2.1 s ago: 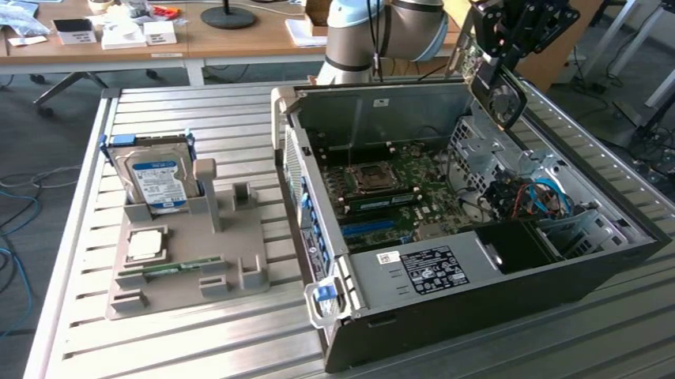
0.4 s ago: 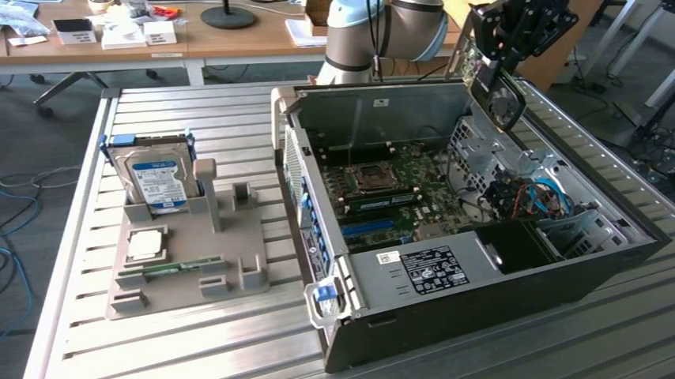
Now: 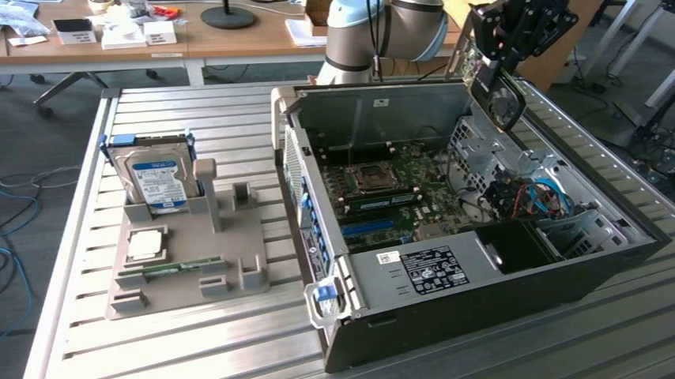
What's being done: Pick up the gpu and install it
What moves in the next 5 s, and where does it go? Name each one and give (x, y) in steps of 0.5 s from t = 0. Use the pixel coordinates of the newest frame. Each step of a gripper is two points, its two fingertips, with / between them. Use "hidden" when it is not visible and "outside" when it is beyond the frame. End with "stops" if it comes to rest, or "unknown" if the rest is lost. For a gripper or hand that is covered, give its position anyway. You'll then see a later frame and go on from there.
green graphics card with black fan: (488, 82) (488, 83) (488, 84) (487, 84) (485, 88) (484, 91) stops
black two-finger gripper: (483, 83)/(490, 80) (482, 84)/(490, 81) (482, 85)/(489, 82) (481, 87)/(488, 84) (479, 92)/(486, 89) (478, 96)/(485, 92) (477, 98)/(484, 94) stops

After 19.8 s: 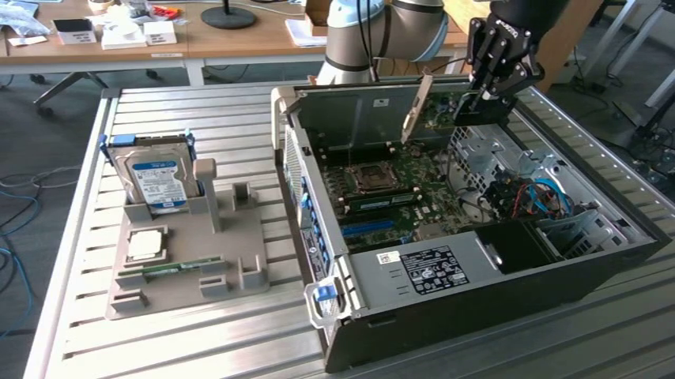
green graphics card with black fan: (460, 108) (460, 108) (459, 108) (458, 108) (454, 108) (452, 108) (451, 108) (449, 109) stops
black two-finger gripper: (482, 108)/(479, 102) (482, 108)/(479, 102) (481, 108)/(478, 102) (480, 108)/(477, 102) (476, 108)/(472, 102) (475, 108)/(472, 102) (474, 108)/(471, 102) (472, 109)/(469, 102) stops

